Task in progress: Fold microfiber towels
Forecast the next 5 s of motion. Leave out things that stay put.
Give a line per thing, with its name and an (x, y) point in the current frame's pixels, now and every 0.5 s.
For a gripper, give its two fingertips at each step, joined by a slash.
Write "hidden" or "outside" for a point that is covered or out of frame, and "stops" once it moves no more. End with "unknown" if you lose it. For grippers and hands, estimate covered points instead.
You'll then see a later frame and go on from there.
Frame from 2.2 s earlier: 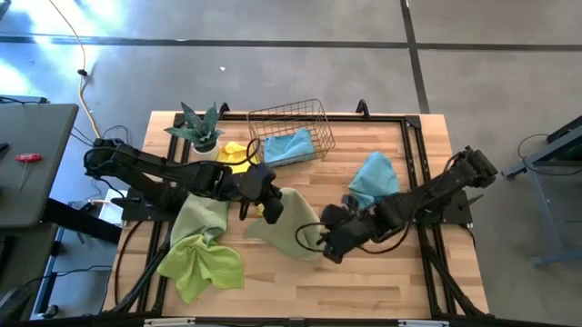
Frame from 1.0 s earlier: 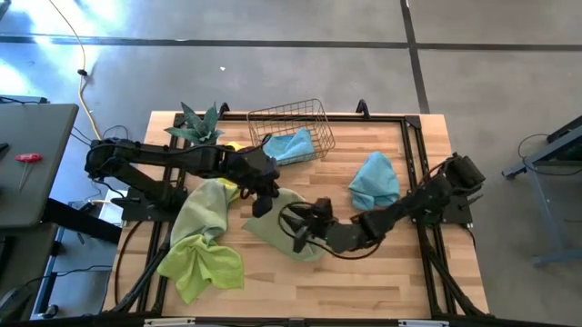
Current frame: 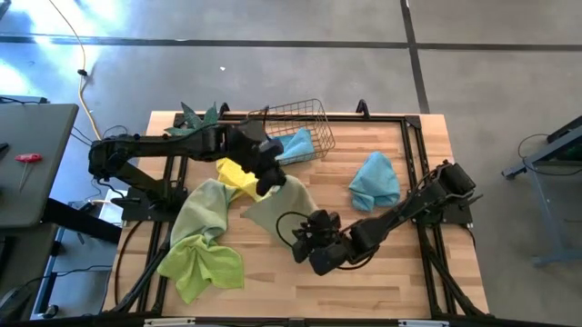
pale green microfiber towel: (285, 211) (291, 194) (291, 195) (296, 198) (297, 198) (297, 195) (297, 192) (298, 192) (300, 197) (303, 201) (303, 203)
robot's left gripper: (293, 185)/(293, 185) (297, 189)/(297, 189) (298, 174)/(298, 174) (315, 187)/(315, 187) (306, 184)/(306, 184) (282, 163)/(282, 163) (273, 165)/(273, 165) (264, 184)/(264, 184) (276, 199)/(276, 199) (276, 216)/(276, 216) (278, 228)/(278, 228)
robot's right gripper: (294, 231)/(301, 225) (313, 199)/(322, 193) (316, 202)/(325, 197) (311, 194)/(319, 193) (312, 199)/(320, 198) (302, 202)/(310, 199) (281, 206)/(289, 202) (298, 198)/(306, 193) (313, 198)/(320, 189) (303, 226)/(309, 217) (290, 228)/(295, 221)

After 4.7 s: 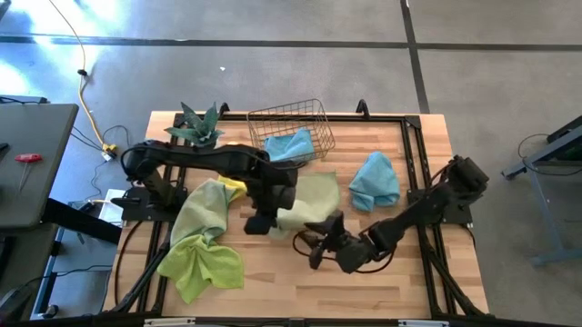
pale green microfiber towel: (304, 203) (303, 204) (302, 213) (297, 218) stops
robot's right gripper: (298, 231)/(303, 223) (284, 232)/(290, 224) (296, 219)/(303, 211) (305, 208)/(312, 201) (294, 232)/(301, 225) (294, 252)/(300, 245) (290, 252)/(295, 243) (290, 247)/(295, 238) (288, 249)/(292, 240) (285, 241)/(287, 237) (294, 242)/(294, 242)

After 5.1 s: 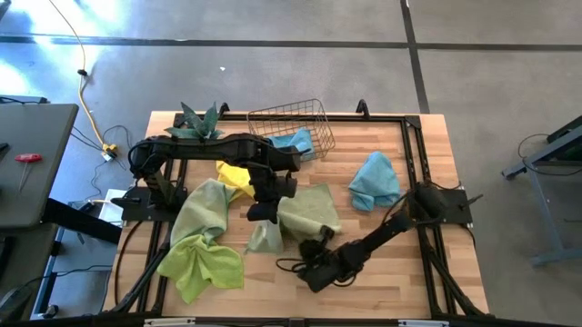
pale green microfiber towel: (298, 217) (299, 219) (299, 218) (299, 210) (301, 195) (304, 180) (305, 172) (307, 167) (304, 200) (299, 235) (295, 254)
robot's left gripper: (275, 224)/(275, 224) (270, 233)/(270, 233) (268, 231)/(268, 231) (257, 215)/(257, 215) (263, 202)/(263, 202) (268, 165)/(268, 165) (262, 131)/(262, 131) (265, 145)/(265, 145) (269, 225)/(269, 225) (270, 281)/(270, 281) (253, 302)/(253, 302)
robot's right gripper: (300, 244)/(300, 244) (322, 242)/(322, 242) (337, 222)/(337, 222) (344, 196)/(344, 196) (345, 178)/(345, 178) (352, 149)/(352, 149) (352, 129)/(352, 129) (347, 141)/(347, 141) (352, 207)/(352, 207) (351, 253)/(351, 253) (350, 276)/(350, 276)

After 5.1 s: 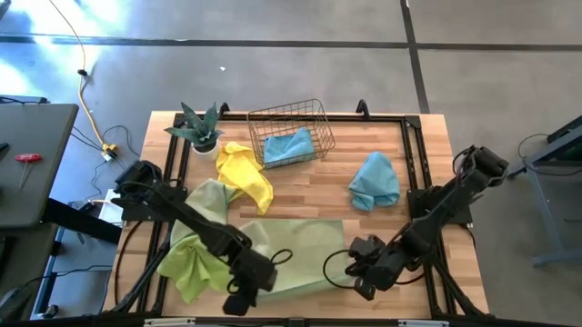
pale green microfiber towel: (295, 257) (295, 254) (294, 251) (294, 247) (294, 245) (294, 244) (294, 244) (294, 244) (297, 244) (303, 241) (308, 238)
robot's left gripper: (255, 306)/(255, 306) (264, 280)/(264, 280) (263, 264)/(263, 264) (265, 236)/(265, 236) (258, 236)/(258, 236) (258, 234)/(258, 237) (254, 225)/(256, 232) (266, 247)/(267, 253) (264, 250)/(266, 256) (265, 250)/(267, 256) (274, 249)/(276, 255)
robot's right gripper: (351, 274)/(351, 274) (359, 247)/(359, 247) (346, 228)/(346, 228) (339, 212)/(339, 212) (339, 208)/(339, 208) (338, 211)/(340, 207) (337, 211)/(339, 202) (337, 229)/(339, 221) (349, 237)/(350, 228) (364, 229)/(366, 220) (363, 230)/(365, 222)

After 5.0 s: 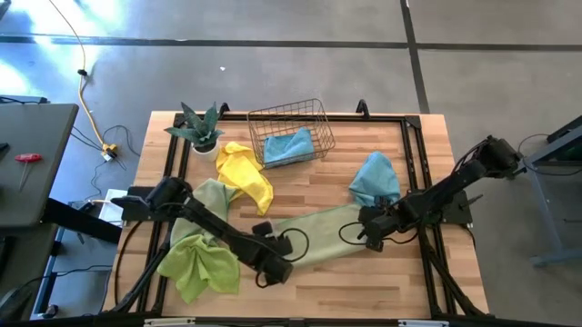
pale green microfiber towel: (308, 238) (311, 239) (311, 243) (311, 243) (313, 244) (315, 244) (319, 243) stops
robot's left gripper: (274, 249)/(276, 255) (282, 256)/(283, 263) (269, 257)/(270, 263) (274, 258)/(276, 264) (270, 256)/(271, 262) (271, 262)/(271, 269) (280, 260)/(279, 267) (282, 263)/(282, 269) (283, 260)/(284, 266) stops
robot's right gripper: (363, 230)/(365, 222) (350, 234)/(352, 225) (351, 233)/(353, 224) (350, 232)/(353, 223) (363, 245)/(368, 240) (366, 256)/(373, 255) (361, 258)/(369, 257) (341, 237)/(344, 235) (355, 238)/(360, 241) (378, 223)/(385, 226) (376, 234)/(384, 236)

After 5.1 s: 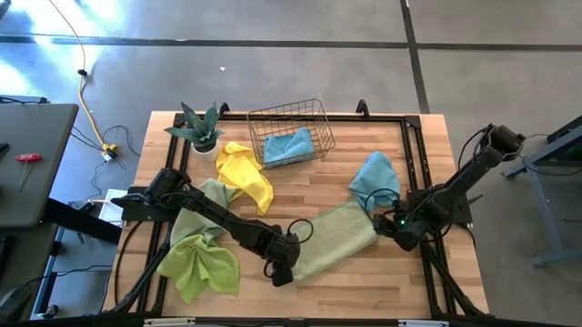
pale green microfiber towel: (323, 243) (323, 243) (323, 243) (322, 243) (320, 243) (310, 250) (301, 253) (293, 257) (290, 261) stops
robot's left gripper: (286, 258)/(288, 264) (291, 257)/(293, 263) (283, 263)/(285, 269) (276, 277)/(278, 282) (280, 287)/(283, 292) (291, 275)/(293, 281) (274, 270)/(275, 277) (267, 271)/(267, 279) (270, 268)/(271, 276) (269, 269)/(270, 276) (262, 273)/(264, 280)
robot's right gripper: (376, 233)/(384, 235) (371, 236)/(378, 238) (373, 237)/(377, 238) (376, 234)/(376, 234) (376, 231)/(376, 231) (347, 248)/(347, 248) (308, 262)/(308, 262) (286, 270)/(286, 270) (281, 289)/(281, 289) (280, 298)/(285, 292) (314, 259)/(319, 251)

